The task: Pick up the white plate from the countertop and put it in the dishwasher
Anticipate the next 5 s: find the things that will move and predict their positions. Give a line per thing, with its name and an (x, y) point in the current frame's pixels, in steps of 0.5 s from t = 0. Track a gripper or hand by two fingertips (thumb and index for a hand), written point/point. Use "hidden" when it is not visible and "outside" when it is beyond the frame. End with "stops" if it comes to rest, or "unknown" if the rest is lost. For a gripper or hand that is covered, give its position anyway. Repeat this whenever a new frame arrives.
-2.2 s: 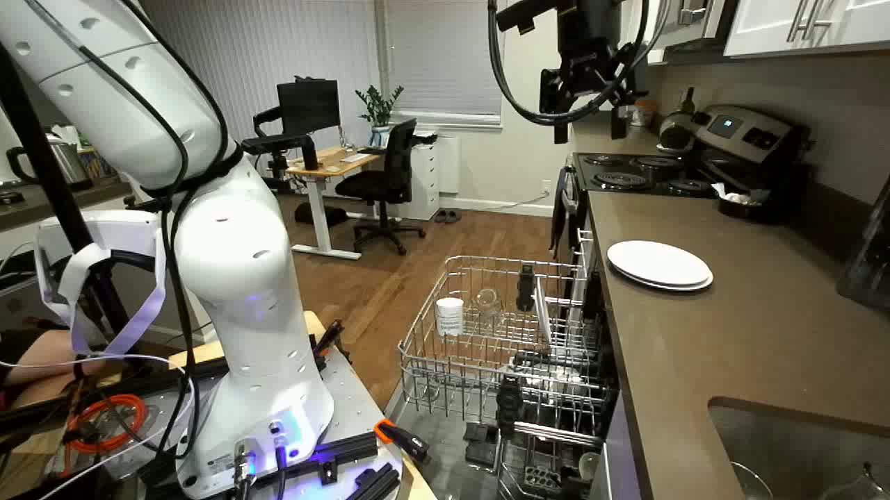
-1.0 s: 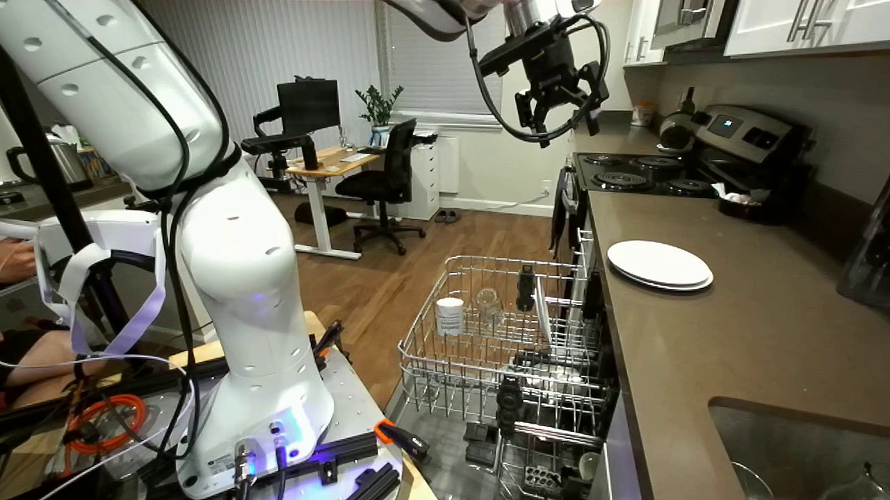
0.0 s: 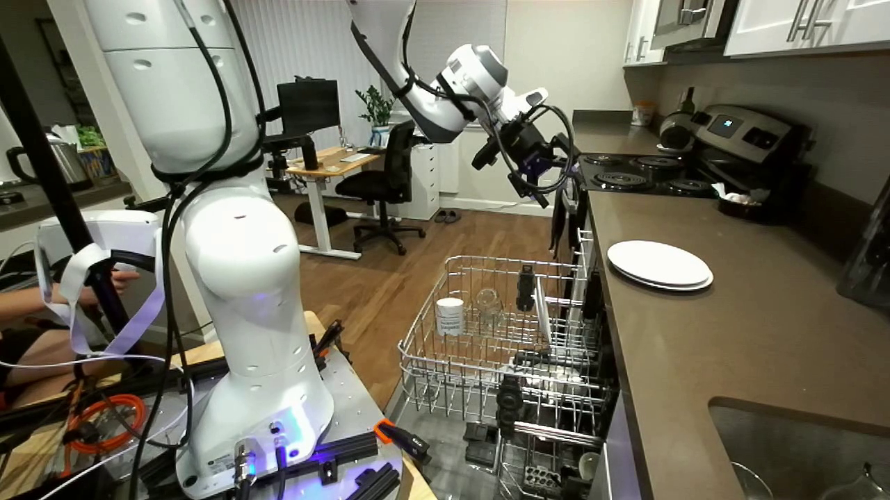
human hand: (127, 269)/(139, 276) (141, 272)/(152, 282) (128, 267)/(139, 276) (64, 204)/(72, 216) (56, 179)/(68, 189) (78, 197)/(93, 206) (70, 206)/(83, 216) (58, 211)/(71, 222) (56, 213)/(69, 224) (47, 216)/(61, 227) (47, 219)/(61, 231)
gripper: (581, 183)/(549, 204) (562, 203)/(536, 223) (568, 200)/(545, 222) (570, 201)/(547, 223) (576, 194)/(554, 216) (591, 197)/(574, 222) (607, 209)/(591, 235) (631, 215)/(607, 242) (622, 222)/(597, 248) (617, 225)/(592, 248) (619, 233)/(603, 247)

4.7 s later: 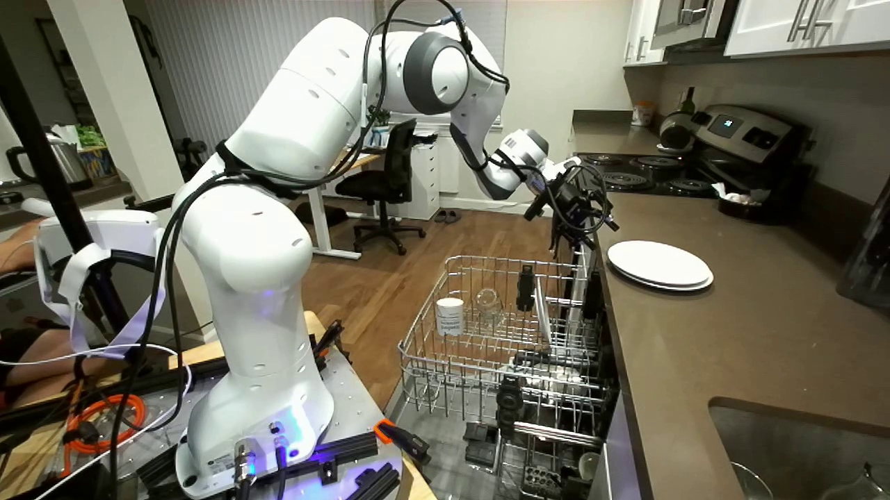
gripper: (617, 229)/(597, 248) (623, 230)/(602, 249) (625, 239)/(614, 248) (626, 241)/(614, 252) (620, 249)/(618, 250) (615, 246)/(613, 248) (609, 241)/(607, 243) (613, 238)/(608, 243) (618, 232)/(604, 247) (616, 242)/(613, 245) (616, 245)/(614, 247)

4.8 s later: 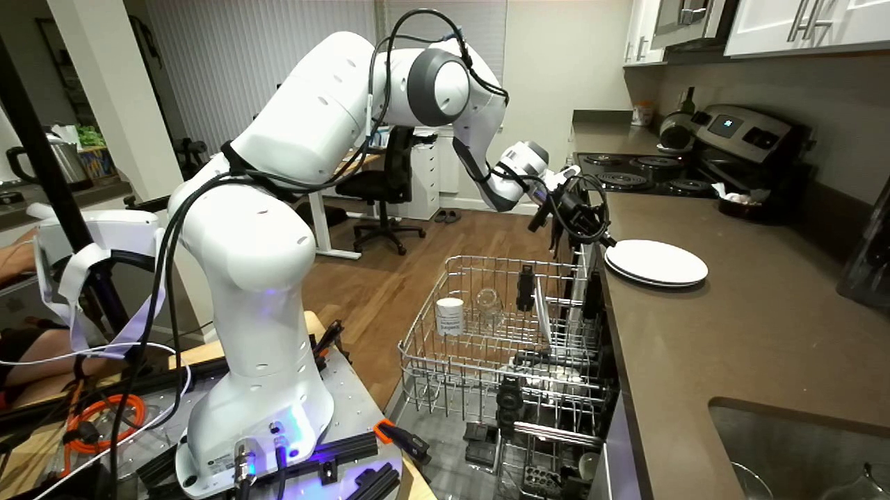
human hand: (49, 222)/(61, 233) (47, 216)/(61, 227) (52, 212)/(66, 223) (57, 208)/(70, 219) (60, 206)/(73, 217) (56, 209)/(69, 220) (52, 212)/(65, 223) (50, 215)/(63, 226) (53, 219)/(66, 230) (52, 219)/(65, 230) (46, 214)/(60, 225)
gripper: (616, 245)/(614, 247) (615, 245)/(614, 247) (612, 243)/(610, 245) (609, 242)/(608, 244) (609, 239)/(607, 240) (604, 237)/(603, 239) (605, 236)/(601, 240) (609, 229)/(595, 244) (613, 231)/(600, 244) (609, 240)/(607, 242) (610, 240)/(608, 242)

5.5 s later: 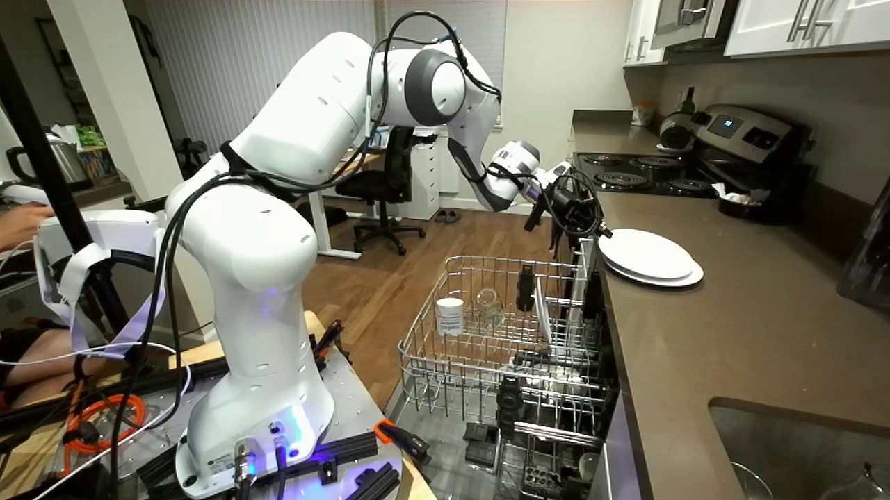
white plate: (647, 254) (639, 254) (633, 253) (629, 248) (622, 241) (602, 239) (581, 238) (560, 243) (546, 252) (536, 259) (527, 267)
human hand: (40, 204)/(54, 212) (38, 201)/(53, 212) (36, 197)/(51, 210) (31, 190)/(46, 202) (16, 182)/(29, 192) outside outside outside outside outside outside
gripper: (612, 236)/(611, 238) (607, 235)/(606, 237) (600, 235)/(599, 237) (597, 231)/(596, 233) (588, 226)/(587, 229) (572, 221)/(571, 224) (549, 222)/(548, 225) (529, 221)/(528, 224) (516, 226)/(514, 228) (516, 230)/(513, 232) (510, 235)/(507, 236)

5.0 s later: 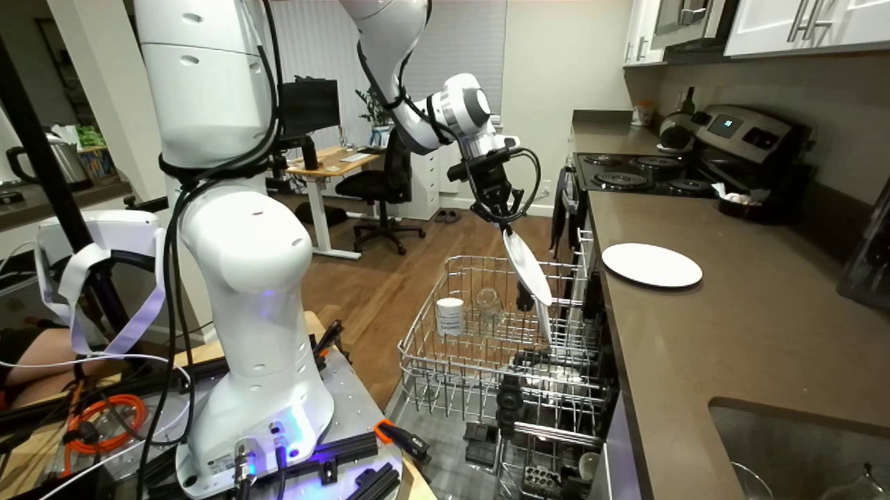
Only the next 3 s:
white plate: (527, 267) (518, 270) (510, 274) (505, 283) (502, 296) (511, 308) (513, 307)
gripper: (510, 235)/(507, 236) (507, 236)/(504, 236) (500, 242)/(497, 243) (488, 244)/(486, 244) stops

